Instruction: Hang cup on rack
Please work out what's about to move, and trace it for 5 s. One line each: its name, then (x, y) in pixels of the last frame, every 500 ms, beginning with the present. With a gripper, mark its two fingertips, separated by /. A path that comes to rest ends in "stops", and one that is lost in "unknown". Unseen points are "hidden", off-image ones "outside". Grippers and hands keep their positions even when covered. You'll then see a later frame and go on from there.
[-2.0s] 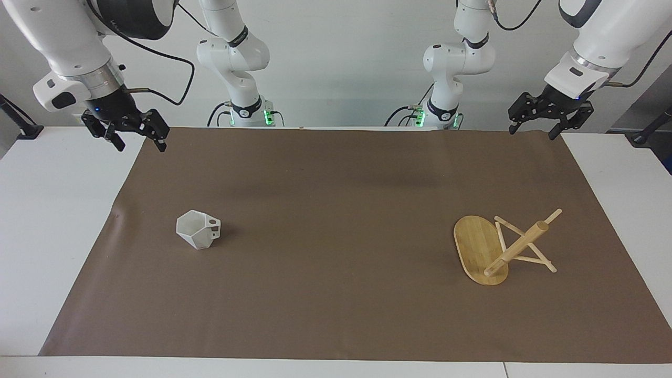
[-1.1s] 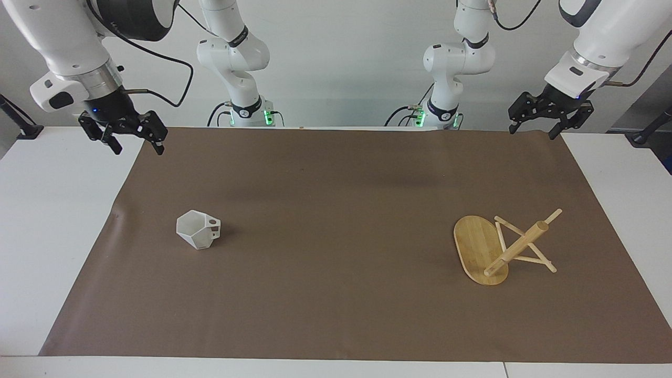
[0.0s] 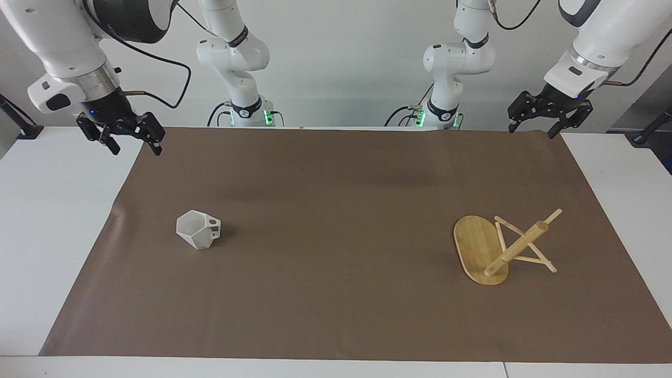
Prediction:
robot's right gripper: (119, 152)/(157, 153) (118, 152)/(156, 153) (117, 152)/(155, 153) (118, 152)/(156, 153) (118, 152)/(156, 153) (118, 153)/(157, 153) (122, 173)/(159, 173) (142, 209)/(175, 211) (149, 220)/(180, 222) (157, 227)/(186, 229) (165, 227)/(192, 231)

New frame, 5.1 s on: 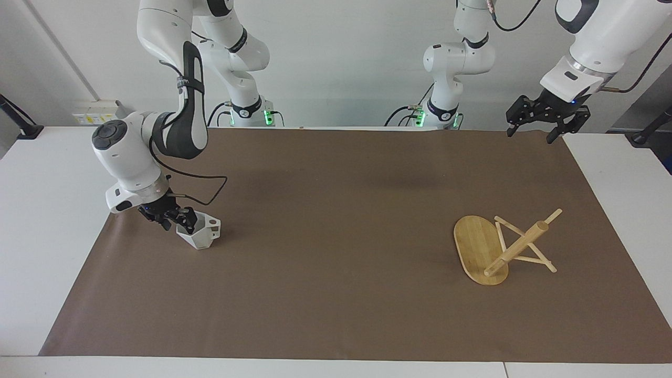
white faceted cup: (197, 229) (198, 230) (201, 233) (233, 229) (305, 216) (361, 175) (388, 154) (399, 150) (403, 149) (413, 146) (413, 146)
robot's left gripper: (512, 134)/(549, 139) (512, 133)/(549, 139) (512, 133)/(549, 139) (512, 133)/(549, 139) (512, 134)/(549, 139) (511, 138)/(550, 148) (491, 135)/(523, 155) (458, 126)/(480, 151) (434, 136)/(453, 159) (419, 134)/(437, 157) (422, 138)/(444, 160)
robot's right gripper: (169, 228)/(192, 232) (181, 231)/(184, 232) (183, 231)/(184, 232) (204, 235)/(205, 235) (283, 220)/(284, 220) (345, 181)/(346, 181) (370, 164)/(371, 163) (378, 160)/(379, 159) (378, 160)/(379, 159) (390, 156)/(391, 155) (391, 155)/(392, 154)

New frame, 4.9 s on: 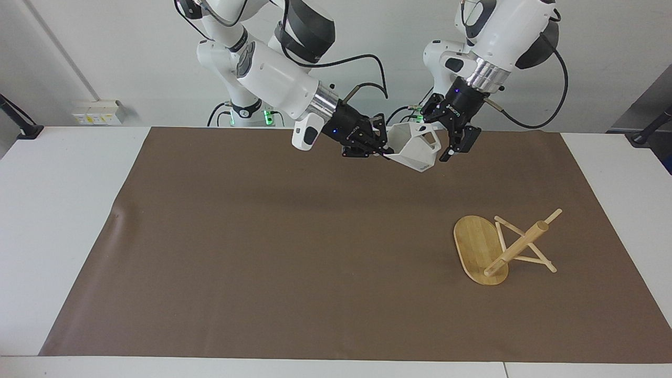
robot's left gripper: (422, 137)/(443, 160) (421, 143)/(443, 166) (413, 143)/(435, 166) (411, 143)/(433, 165) (409, 146)/(430, 168) (412, 152)/(433, 175) (420, 157)/(443, 180) (426, 158)/(448, 181) (423, 162)/(440, 185) (420, 162)/(435, 184) (416, 160)/(430, 182)

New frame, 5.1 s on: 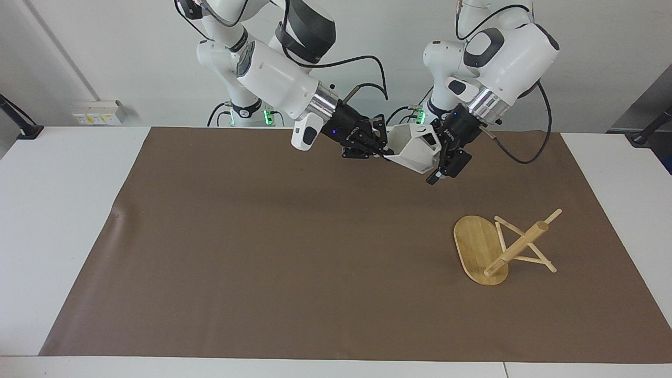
white faceted cup: (413, 148) (414, 147) (415, 147) (415, 147) (415, 147) (415, 147) (415, 146) (419, 146) (423, 151) (428, 159) (438, 170)
robot's left gripper: (416, 160)/(430, 182) (417, 156)/(432, 180) (423, 153)/(438, 178) (418, 152)/(433, 177) (414, 151)/(428, 176) (413, 154)/(425, 175) (413, 156)/(424, 174) (419, 157)/(430, 176) (422, 158)/(433, 177) (428, 162)/(440, 182) (441, 168)/(458, 186)
robot's right gripper: (391, 157)/(392, 156) (392, 156)/(393, 155) (392, 156)/(393, 155) (392, 156)/(393, 155) (392, 156)/(393, 155) (392, 156)/(393, 155) (392, 156)/(393, 155) (391, 157)/(396, 153) (385, 161)/(401, 149) (375, 163)/(403, 142) (356, 177)/(386, 158)

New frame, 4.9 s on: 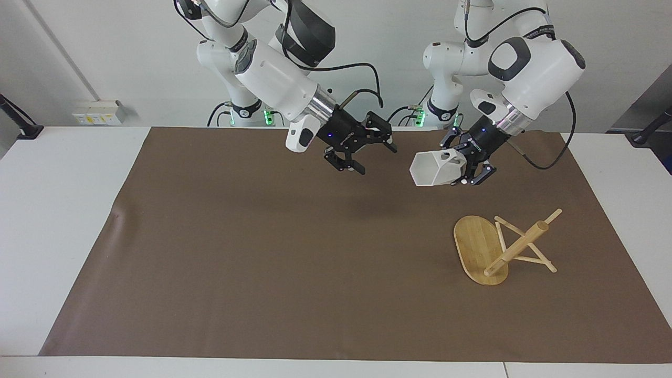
white faceted cup: (437, 168) (444, 179) (450, 190) (458, 199) (467, 212) (474, 219) (481, 223) (489, 226) (497, 234) stops
robot's left gripper: (439, 167)/(454, 186) (445, 171)/(463, 188) (448, 180)/(468, 195) (452, 188)/(473, 201) (459, 199)/(482, 212) (465, 204)/(488, 216) (471, 209)/(494, 219) (474, 210)/(497, 219) (479, 218)/(503, 226) stops
robot's right gripper: (364, 172)/(393, 151) (296, 198)/(329, 184) (220, 200)/(257, 194) (176, 186)/(214, 186) (145, 171)/(182, 174) (128, 145)/(165, 147) (126, 139)/(164, 141) (137, 139)/(173, 143) (134, 144)/(170, 147) stops

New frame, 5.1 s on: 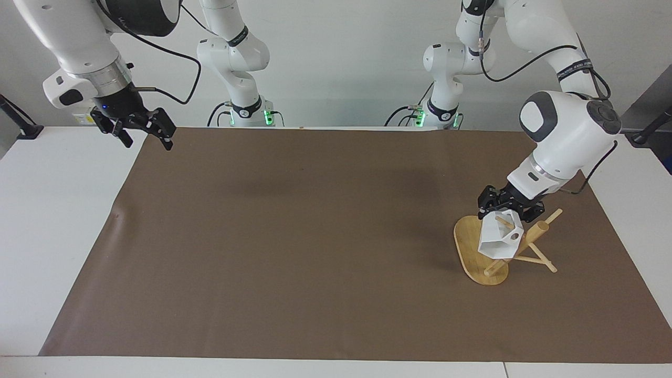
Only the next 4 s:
robot's left gripper: (483, 218)/(505, 224) (484, 216)/(507, 223) (484, 216)/(510, 223) (482, 212)/(515, 221) (484, 184)/(519, 194) (501, 157)/(538, 165) (510, 138)/(548, 145) (512, 126)/(551, 133) (514, 127)/(552, 131)
robot's right gripper: (131, 145)/(168, 147) (130, 144)/(167, 146) (129, 143)/(167, 144) (128, 140)/(167, 141) (128, 140)/(167, 141) (127, 140)/(166, 141) (120, 141)/(159, 142) (112, 142)/(151, 144) (111, 142)/(150, 144)

